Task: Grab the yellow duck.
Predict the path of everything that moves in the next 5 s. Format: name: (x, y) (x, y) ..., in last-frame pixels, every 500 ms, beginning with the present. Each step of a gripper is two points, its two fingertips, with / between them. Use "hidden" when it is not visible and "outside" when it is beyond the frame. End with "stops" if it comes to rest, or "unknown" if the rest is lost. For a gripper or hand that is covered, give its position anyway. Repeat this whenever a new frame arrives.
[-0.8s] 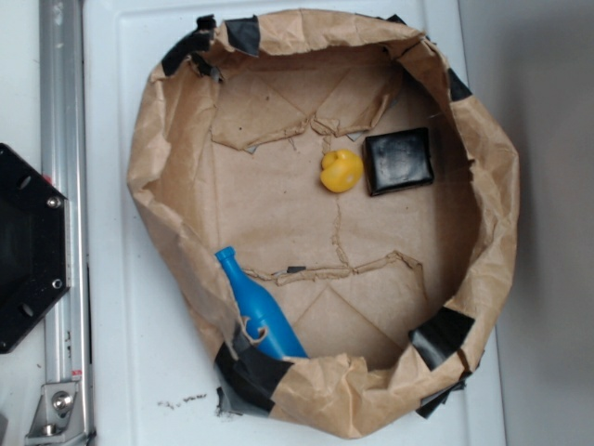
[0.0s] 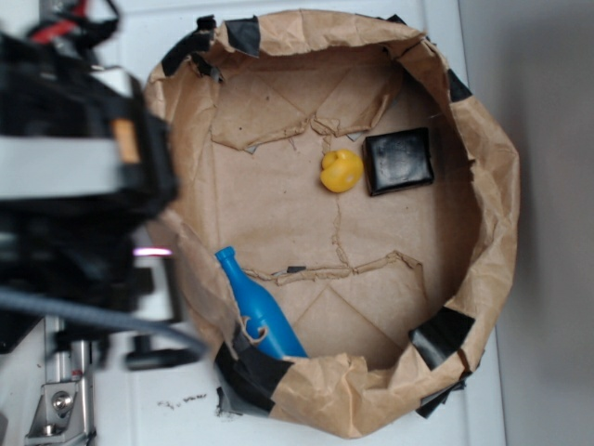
black square box: (398, 162) (398, 162) (398, 162) (398, 162) (398, 162) (398, 162) (398, 162) (403, 161) (411, 161) (414, 161) (416, 161)
black robot gripper: (132, 149)/(156, 253) (196, 140)/(214, 228) (260, 132)/(271, 204) (311, 125)/(317, 184) (311, 125)/(317, 184) (324, 124)/(330, 179) (333, 123)/(339, 177) (343, 125)/(348, 182) (349, 132)/(349, 197) (350, 136)/(348, 204) (345, 140)/(342, 206)

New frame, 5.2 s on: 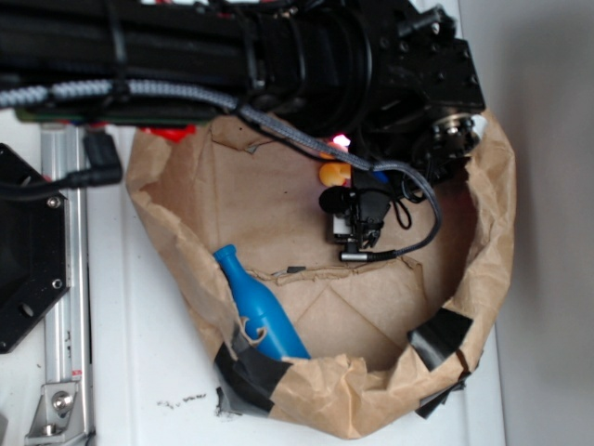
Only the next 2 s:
yellow rubber duck: (338, 165) (327, 174) (310, 187) (293, 200) (277, 213)
black robot gripper: (343, 142)/(340, 206) (332, 149)/(332, 202) (315, 163)/(314, 214) (297, 177)/(295, 225) (280, 190)/(277, 237)

